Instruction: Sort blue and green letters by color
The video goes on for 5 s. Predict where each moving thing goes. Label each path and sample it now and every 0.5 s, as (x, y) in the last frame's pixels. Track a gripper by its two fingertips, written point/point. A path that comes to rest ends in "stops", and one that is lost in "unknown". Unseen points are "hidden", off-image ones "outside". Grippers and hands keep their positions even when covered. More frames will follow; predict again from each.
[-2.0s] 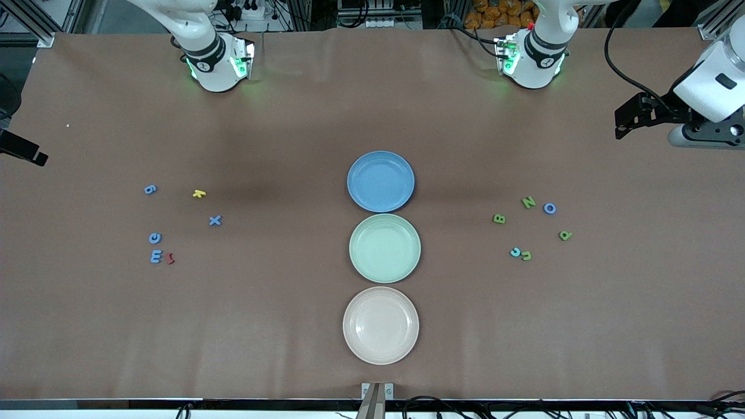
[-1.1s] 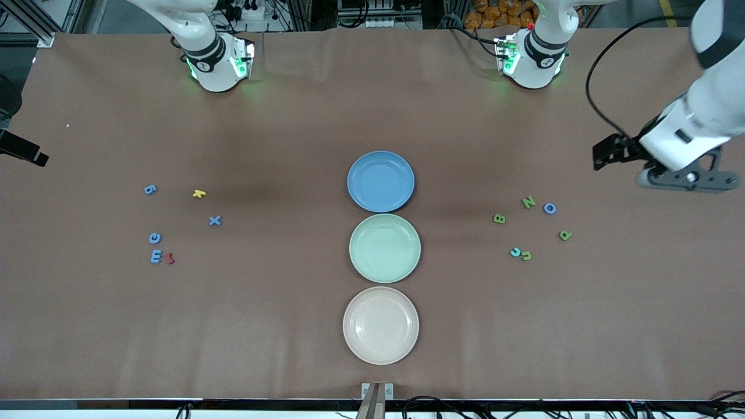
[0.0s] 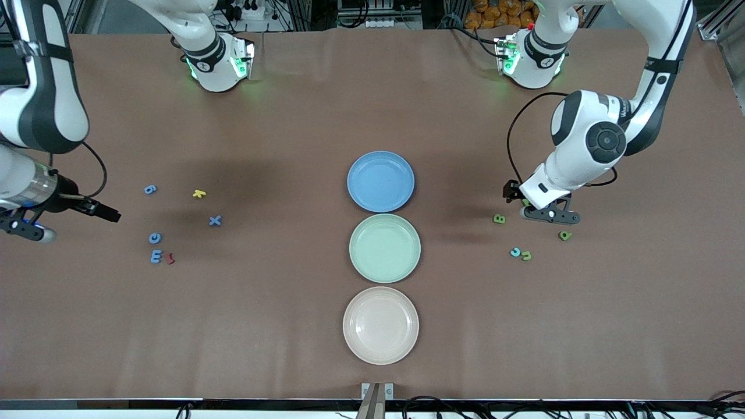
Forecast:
green letter B: (498, 219) (498, 219) hidden hidden hidden hidden hidden hidden hidden hidden (381, 228)
robot's left gripper: (509, 200)/(535, 204) (497, 208)/(521, 212) (492, 211)/(515, 217) (490, 214)/(510, 220) (492, 216)/(506, 220) (493, 217)/(505, 221) (492, 221)/(503, 223) (455, 221)/(466, 223) (418, 221)/(430, 224) (384, 221)/(395, 224) (386, 231)/(415, 235)
robot's right gripper: (84, 206)/(116, 218) (101, 190)/(122, 208) (119, 182)/(133, 203) (131, 183)/(144, 204) (138, 181)/(151, 201) (142, 177)/(155, 198) (145, 180)/(155, 195) (149, 186)/(152, 193) (149, 186)/(153, 191) (148, 200)/(154, 204) (184, 212)/(192, 215)

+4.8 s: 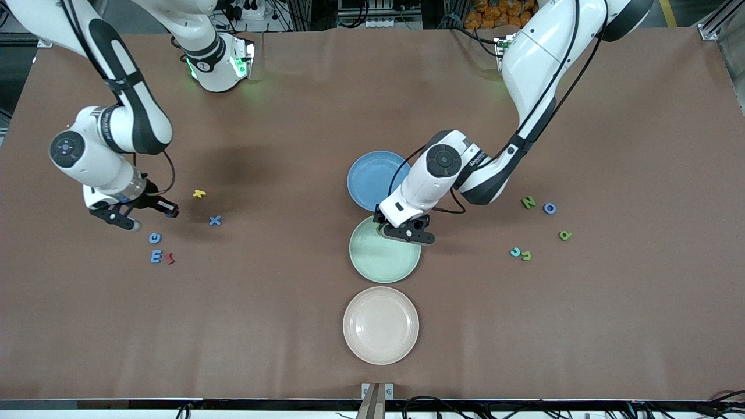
green letter N: (529, 203) hidden (529, 203) hidden hidden hidden hidden (529, 203) (529, 203) (529, 203) (504, 207)
robot's left gripper: (380, 227)/(402, 231) (429, 238)/(462, 245) (489, 233)/(521, 245) (494, 195)/(522, 213) (516, 191)/(540, 211) (517, 192)/(537, 212) (518, 194)/(534, 212) (523, 193)/(539, 209) (522, 194)/(537, 209) (521, 198)/(532, 209) (528, 204)/(536, 212)
robot's right gripper: (169, 211)/(176, 214) (226, 204)/(234, 204) (297, 193)/(305, 192) (352, 185)/(361, 184) (357, 177)/(376, 178) (324, 182)/(354, 187) (260, 212)/(289, 222) (199, 233)/(229, 238) (191, 225)/(220, 226) (197, 218)/(225, 218) (204, 217)/(227, 217)

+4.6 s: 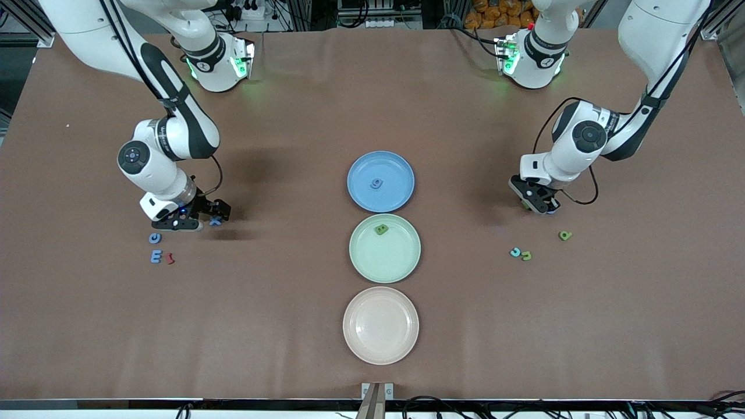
blue letter X: (214, 220) (215, 220) (215, 221) (229, 217) (267, 205) (306, 193) (345, 179) (367, 173) stops
green letter N: (529, 203) (501, 207) (473, 212) (448, 219) (429, 230) (409, 240) (399, 246) stops
robot's left gripper: (522, 199)/(532, 209) (529, 206)/(538, 214) (487, 211)/(498, 218) (432, 215)/(443, 221) (396, 224)/(407, 229) (391, 227)/(406, 233) (410, 234)/(441, 245) (478, 251)/(507, 269) (508, 247)/(530, 273) (517, 240)/(532, 267) (528, 240)/(539, 264)
robot's right gripper: (198, 217)/(226, 218) (206, 218)/(227, 218) (212, 220)/(223, 220) (212, 221)/(223, 221) (237, 217)/(247, 218) (290, 201)/(301, 203) (335, 178)/(346, 179) (366, 171)/(379, 172) (350, 168)/(379, 173) (302, 197)/(332, 201) (211, 221)/(242, 224)

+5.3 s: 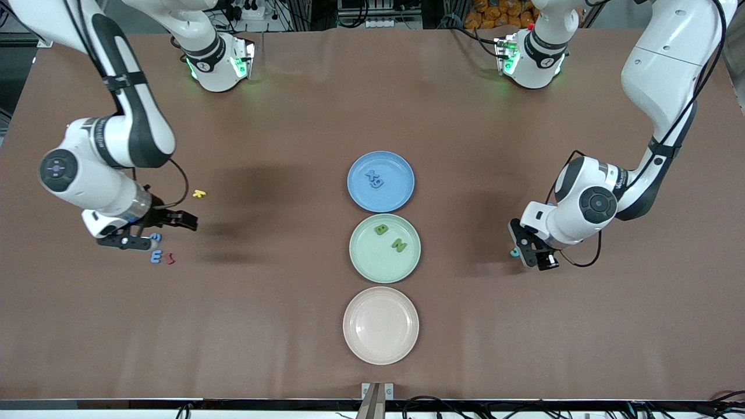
round blue letter G: (155, 239) (155, 239) (155, 239) (155, 239) (155, 239) (156, 239) (158, 239) hidden hidden hidden (381, 184)
robot's left gripper: (524, 241)/(533, 263) (521, 245)/(530, 265) (521, 247)/(529, 266) (522, 252)/(527, 265) (527, 260)/(531, 268) (508, 255)/(512, 264) (443, 239)/(450, 246) (401, 228)/(408, 233) (388, 228)/(402, 236) (409, 234)/(439, 249) (469, 232)/(499, 251)
robot's right gripper: (164, 224)/(195, 227) (123, 225)/(155, 227) (134, 236)/(163, 237) (138, 237)/(167, 238) (148, 238)/(165, 239) (151, 239)/(161, 239) (167, 239)/(177, 239) (231, 234)/(242, 237) (299, 212)/(309, 214) (349, 183)/(360, 184) (364, 175)/(384, 177)

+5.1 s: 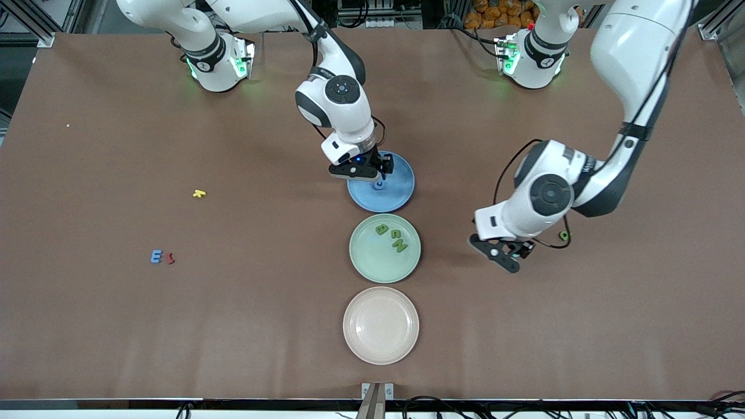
robot's left gripper: (481, 231)/(510, 251) (519, 228)/(543, 250) (544, 230)/(566, 252) (556, 230)/(577, 252) (557, 225)/(576, 245) (559, 227)/(573, 243) (563, 233)/(569, 240) (564, 239)/(571, 246) (526, 239)/(534, 246) (452, 230)/(461, 236) (398, 222)/(407, 226)
robot's right gripper: (359, 174)/(383, 177) (317, 193)/(347, 200) (231, 233)/(257, 249) (140, 242)/(160, 263) (111, 237)/(126, 262) (117, 240)/(119, 269) (133, 241)/(130, 270) (152, 242)/(147, 271) (154, 245)/(148, 274) (156, 257)/(153, 270) (157, 257)/(156, 270)

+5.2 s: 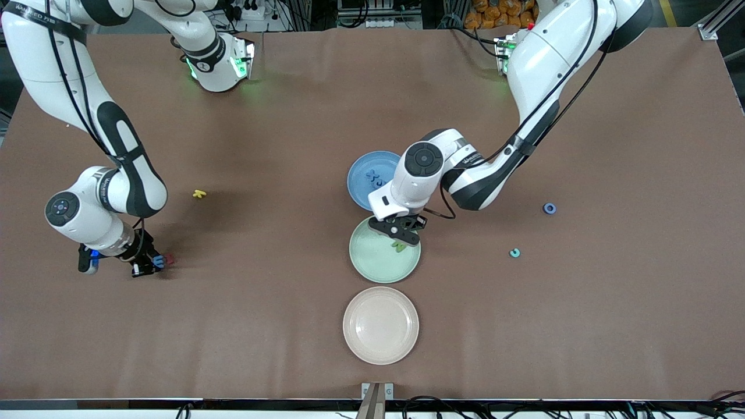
blue letter E: (157, 262) (150, 267) (171, 274) hidden hidden hidden (368, 199) stops
robot's left gripper: (390, 224)/(399, 228) (379, 228)/(393, 234) (393, 242)/(426, 252) (465, 231)/(508, 234) (552, 209)/(601, 210) (583, 200)/(632, 198) (625, 183)/(676, 184) (627, 175)/(679, 180) (633, 160)/(687, 165) (615, 152)/(669, 158) (622, 148)/(675, 153)
robot's right gripper: (156, 257)/(156, 269) (148, 261)/(149, 274) (164, 270)/(167, 282) (238, 259)/(246, 269) (312, 227)/(324, 233) (356, 192)/(369, 195) (361, 177)/(386, 182) (321, 205)/(352, 211) (232, 244)/(265, 248) (136, 259)/(171, 263) (43, 235)/(90, 240)

